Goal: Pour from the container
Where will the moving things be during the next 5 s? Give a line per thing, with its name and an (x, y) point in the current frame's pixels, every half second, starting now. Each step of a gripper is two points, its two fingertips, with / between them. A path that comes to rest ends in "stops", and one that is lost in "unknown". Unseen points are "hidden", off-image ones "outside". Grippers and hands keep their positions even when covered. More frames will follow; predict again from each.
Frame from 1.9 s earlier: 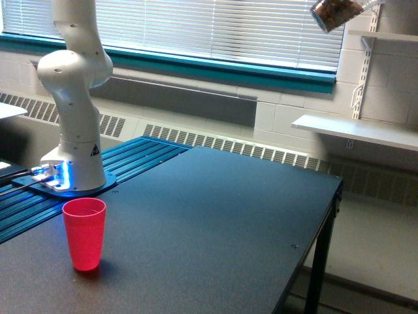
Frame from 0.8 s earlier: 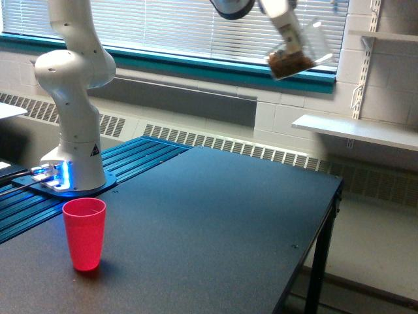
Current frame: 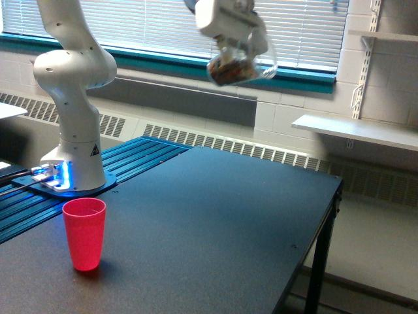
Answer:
clear plastic cup: (242, 60) (211, 77) (191, 88) (168, 96) (142, 108) (117, 121) (100, 133) (98, 145) (95, 157) (94, 165) (94, 168)
brown almonds: (231, 71) (201, 84) (187, 94) (165, 103) (142, 114) (119, 126) (105, 138) (102, 151) (100, 164) (97, 172) (97, 176)
gripper: (236, 68)/(239, 69) (205, 83)/(208, 84) (185, 94)/(188, 95) (163, 103)/(167, 103) (142, 110)/(145, 110) (120, 123)/(123, 124) (106, 135)/(109, 136) (104, 147)/(108, 148) (105, 156)/(109, 156) (104, 160)/(107, 161) (105, 163)/(109, 164)

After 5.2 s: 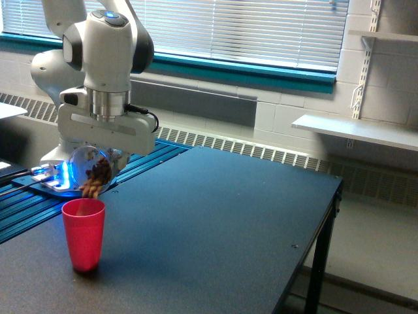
clear plastic cup: (94, 168) (93, 168) (91, 169) (89, 170) (88, 170) (87, 171) (86, 173) (88, 173) (85, 175) (81, 175) (77, 175)
brown almonds: (97, 177) (95, 181) (94, 187) (91, 207) (88, 225) (87, 237) (86, 249) (85, 254) (85, 256) stops
gripper: (105, 163)/(109, 164) (104, 163)/(107, 164) (102, 163)/(105, 164) (99, 163)/(103, 165) (99, 164)/(102, 165) (97, 164)/(101, 165) (97, 165)/(100, 166) (98, 165)/(102, 166) (97, 167)/(100, 168) (94, 167)/(97, 169) (88, 166)/(91, 168)

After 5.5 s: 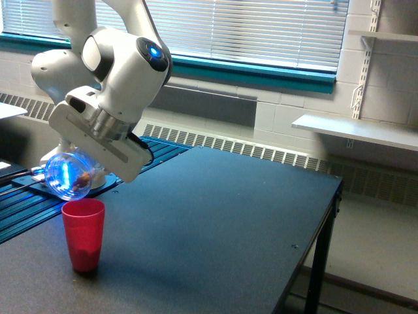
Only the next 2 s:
clear plastic cup: (72, 175) (69, 180) (66, 186) (69, 187) (73, 176)
gripper: (82, 166)/(85, 169) (80, 166)/(83, 169) (77, 178)/(80, 181) (79, 181)/(83, 184) (84, 172)/(88, 174)

